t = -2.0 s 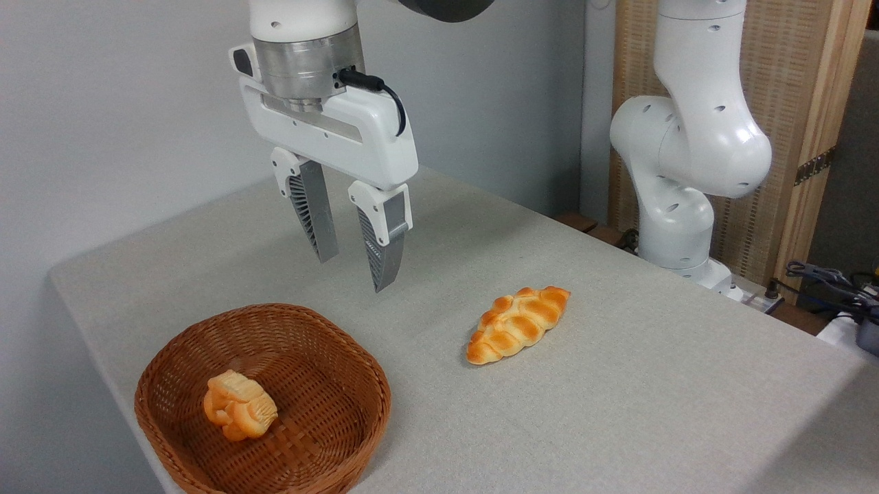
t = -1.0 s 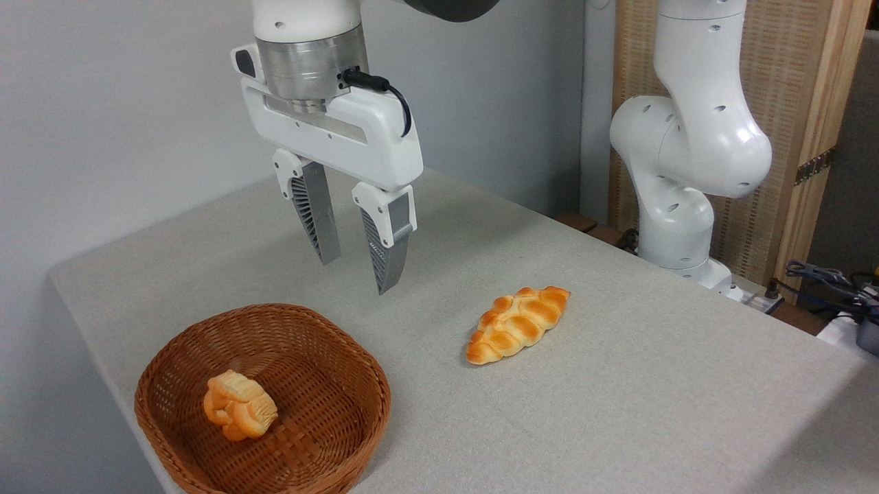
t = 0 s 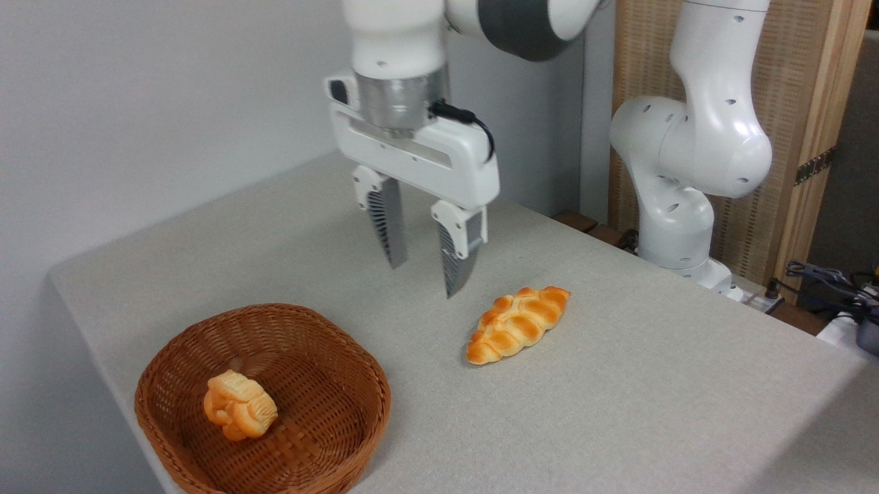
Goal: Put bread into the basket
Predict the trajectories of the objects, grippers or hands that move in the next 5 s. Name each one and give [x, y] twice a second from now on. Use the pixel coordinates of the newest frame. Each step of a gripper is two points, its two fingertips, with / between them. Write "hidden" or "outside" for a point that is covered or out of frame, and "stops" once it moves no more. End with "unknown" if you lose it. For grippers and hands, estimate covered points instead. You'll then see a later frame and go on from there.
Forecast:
braided golden bread loaf: [518, 324] [518, 324] [518, 324] [518, 324] [518, 324] [518, 324] [516, 322] [514, 319] [512, 316] [511, 316] [497, 314]
white gripper with gray fingers: [400, 265]/[452, 295] [443, 274]/[494, 304] [466, 286]/[516, 315] [486, 294]/[533, 326] [494, 300]/[538, 328] [500, 305]/[543, 331] [500, 306]/[544, 334] [498, 308]/[542, 337] [496, 309]/[537, 338] [497, 310]/[529, 333] [486, 309]/[510, 326]

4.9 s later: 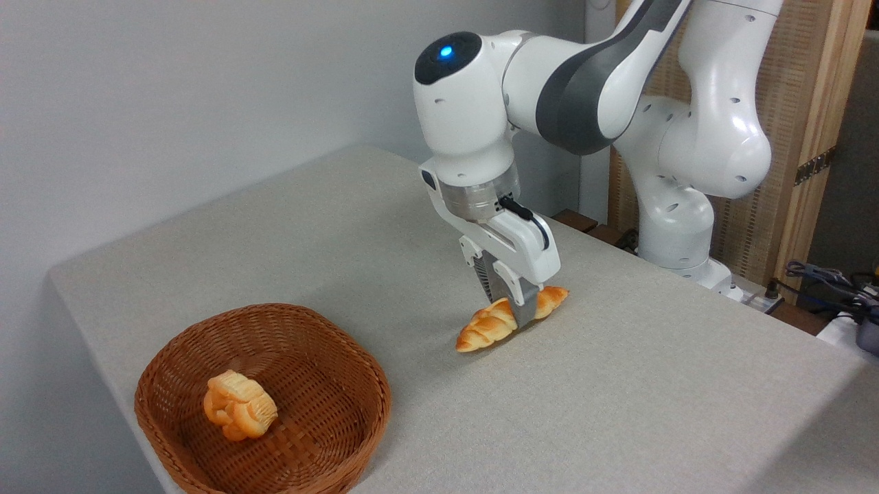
braided golden bread loaf: [511, 317] [441, 303] [353, 266] [274, 276] [242, 286] [260, 320] [285, 362] stops
small round bread roll: [239, 406] [239, 406] [239, 406] [239, 406] [239, 406] [232, 421] [222, 443] stops
white gripper with gray fingers: [499, 312]/[523, 329] [435, 298]/[456, 312] [349, 263]/[369, 277] [272, 272]/[291, 291] [240, 272]/[262, 304] [237, 269]/[264, 313] [234, 268]/[266, 317] [248, 264]/[282, 315] [286, 254]/[321, 303] [291, 251]/[330, 291] [297, 248]/[339, 280]

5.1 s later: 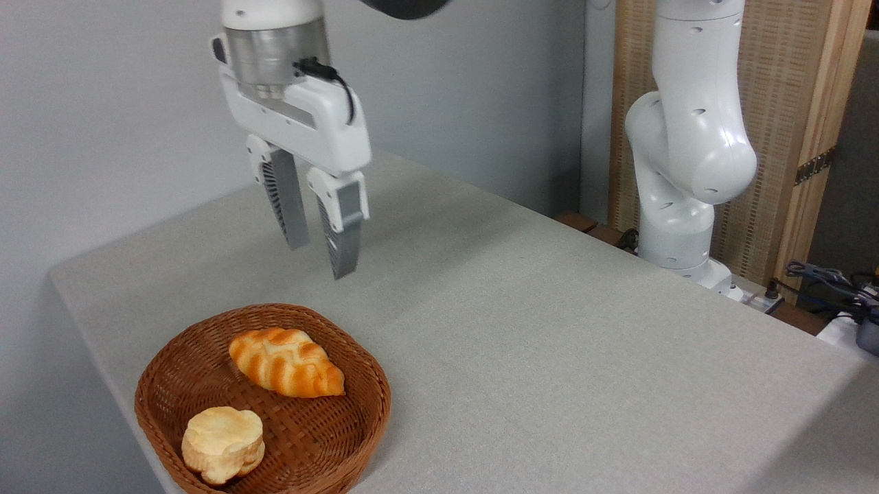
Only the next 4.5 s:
white gripper with gray fingers: [298, 247]/[341, 277] [287, 244]/[330, 274] [291, 246]/[332, 276] [294, 245]/[335, 275] [305, 237]/[347, 267] [316, 236]/[359, 267] [322, 238]/[366, 269] [324, 241]/[368, 272] stops

